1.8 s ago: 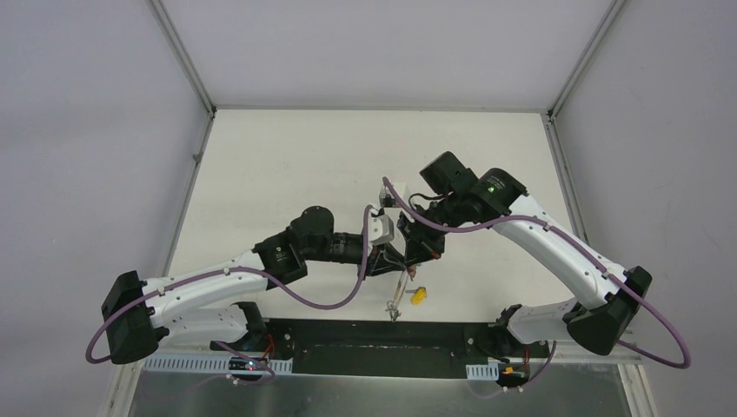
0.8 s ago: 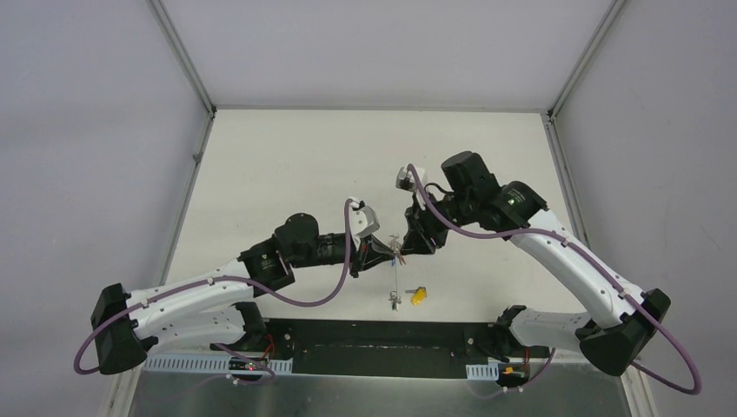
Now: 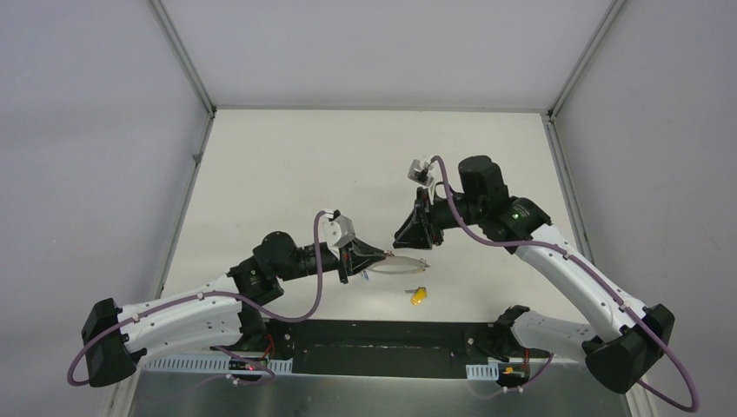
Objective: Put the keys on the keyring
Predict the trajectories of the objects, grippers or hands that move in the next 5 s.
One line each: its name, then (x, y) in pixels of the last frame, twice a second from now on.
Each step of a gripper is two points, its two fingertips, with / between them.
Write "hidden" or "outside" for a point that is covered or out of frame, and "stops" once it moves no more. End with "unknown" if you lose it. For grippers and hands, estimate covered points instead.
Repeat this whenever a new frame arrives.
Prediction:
large metal keyring with tagged keys: (396, 265) (390, 269) (384, 270) (386, 269) (393, 272) (399, 280) (403, 287) (402, 287) (395, 284) (387, 278) (380, 271)
robot's left gripper: (386, 253)/(386, 253) (387, 249)/(387, 250) (387, 248)/(387, 249) (383, 241)/(387, 254) (387, 233)/(394, 253) (403, 251)/(405, 260) (407, 264)/(407, 264) (407, 264)/(407, 264) (398, 264)/(398, 264) (389, 254)/(389, 254) (380, 250)/(380, 251)
robot's right gripper: (393, 244)/(394, 238) (391, 249)/(391, 242) (390, 248)/(389, 248) (392, 251)/(392, 251) (401, 250)/(401, 250) (407, 260)/(407, 260) (408, 263)/(408, 263) (408, 263)/(408, 263) (405, 257)/(409, 244) (396, 248)/(397, 239) (396, 247)/(396, 234)

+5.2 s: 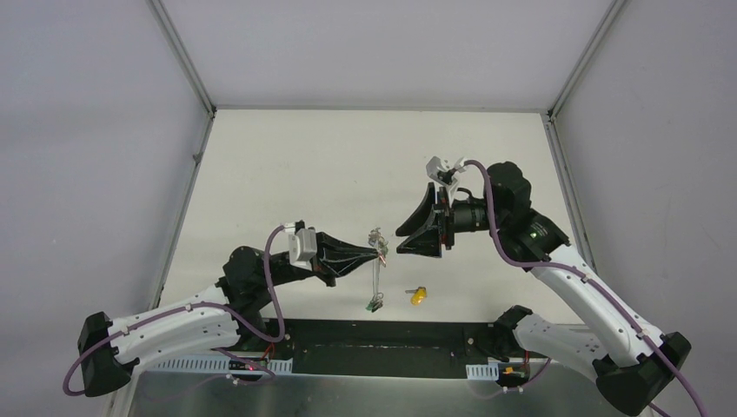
robot's left gripper: (376, 251)/(376, 252) (375, 249)/(375, 249) (376, 234)/(377, 234) (371, 244)/(371, 244) (370, 246)/(370, 246) (367, 247)/(368, 247) (367, 251)/(367, 251) (372, 257)/(372, 257) stops
robot's right gripper: (396, 248)/(396, 233) (396, 252)/(396, 238) (394, 250)/(395, 236) (389, 241)/(390, 233) (386, 243)/(387, 233) (385, 245)/(386, 236) (386, 250)/(387, 242) (385, 247)/(384, 240) (379, 254)/(378, 247) stops

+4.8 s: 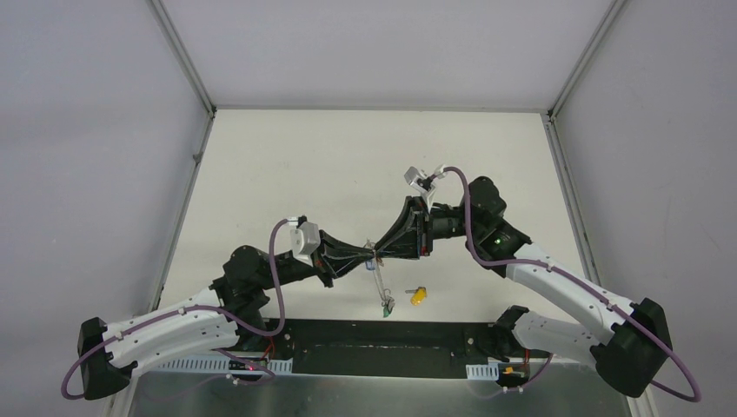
large metal keyring with tagged keys: (378, 274) (378, 272) (390, 272) (403, 283) (403, 283) (403, 282) (400, 277) (396, 272) (391, 268) (388, 264) (384, 255)
robot's left gripper: (373, 251)/(373, 252) (373, 251)/(374, 255) (376, 236)/(381, 255) (389, 254)/(392, 266) (399, 255)/(400, 261) (401, 255)/(401, 262) (399, 258)/(399, 259) (383, 254)/(383, 254) (382, 244)/(382, 244) (381, 240)/(381, 241) (376, 231)/(376, 231)
robot's right gripper: (375, 253)/(374, 248) (375, 253)/(375, 252) (387, 254)/(387, 254) (399, 261)/(399, 261) (398, 260)/(398, 260) (397, 259)/(397, 259) (397, 259)/(397, 257) (399, 246)/(404, 228) (392, 245)/(392, 235) (392, 244)/(392, 234) (394, 246)/(396, 230)

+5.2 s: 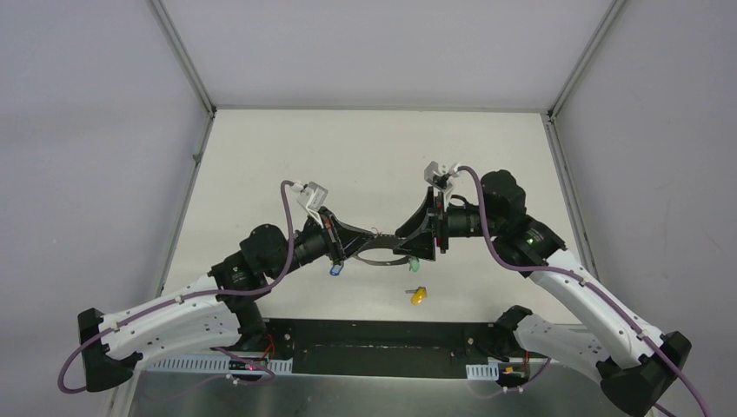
robot's right gripper: (393, 249)/(395, 235) (387, 250)/(389, 243) (387, 245)/(387, 245) (388, 241)/(388, 241) (391, 242)/(392, 242) (392, 241)/(392, 241) (391, 237)/(391, 237) (390, 234)/(390, 234) (384, 239)/(388, 233) (386, 241)/(396, 217) (384, 233)/(387, 222)

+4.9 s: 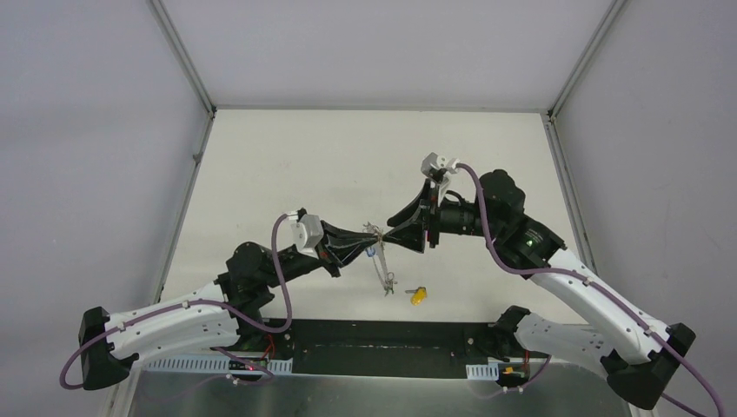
large metal keyring with tagged keys: (379, 258) (378, 262) (378, 260) (371, 264) (373, 263) (378, 267) (378, 275) (377, 277) (375, 283) stops
robot's left gripper: (376, 235)/(376, 235) (373, 237)/(373, 237) (371, 239)/(371, 239) (371, 240)/(371, 241) (371, 240)/(372, 241) (371, 241)/(371, 242) (360, 222)/(367, 240) (379, 238)/(383, 254) (379, 252)/(381, 262) stops
robot's right gripper: (383, 235)/(387, 223) (385, 237)/(384, 227) (381, 235)/(380, 231) (374, 240)/(374, 237) (373, 240)/(372, 237) (372, 240)/(372, 240) (378, 253)/(378, 253) stops

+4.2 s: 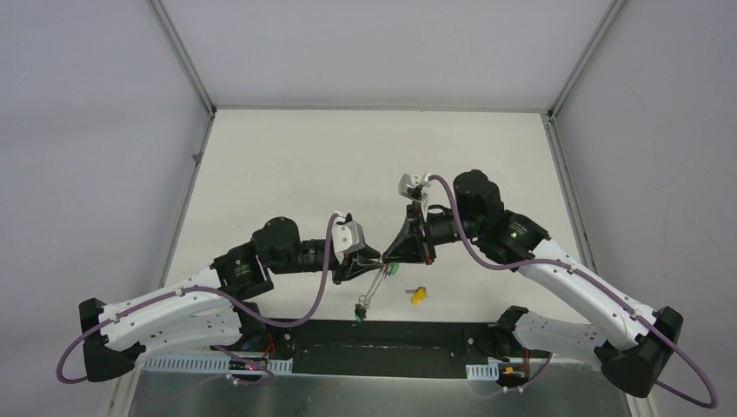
large metal keyring with tagged keys: (375, 285) (374, 285) (373, 285) (372, 285) (381, 272) (378, 271) (373, 277) (382, 277) (400, 253) (429, 232) (443, 227)
robot's left gripper: (382, 255)/(383, 263) (383, 256)/(384, 260) (384, 257)/(384, 257) (379, 254)/(379, 255) (376, 251)/(376, 251) (377, 248)/(377, 249) (371, 235)/(377, 254) (355, 231)/(366, 259) (354, 246)/(373, 263) (360, 269)/(382, 270) (423, 277)/(444, 280)
robot's right gripper: (382, 258)/(382, 258) (381, 257)/(381, 257) (382, 258)/(382, 258) (383, 258)/(384, 244) (381, 257)/(383, 241) (376, 251)/(376, 250) (378, 254)/(378, 254) (388, 259)/(388, 259) (407, 230)/(407, 230) (445, 218)/(445, 218) (460, 214)/(460, 214)

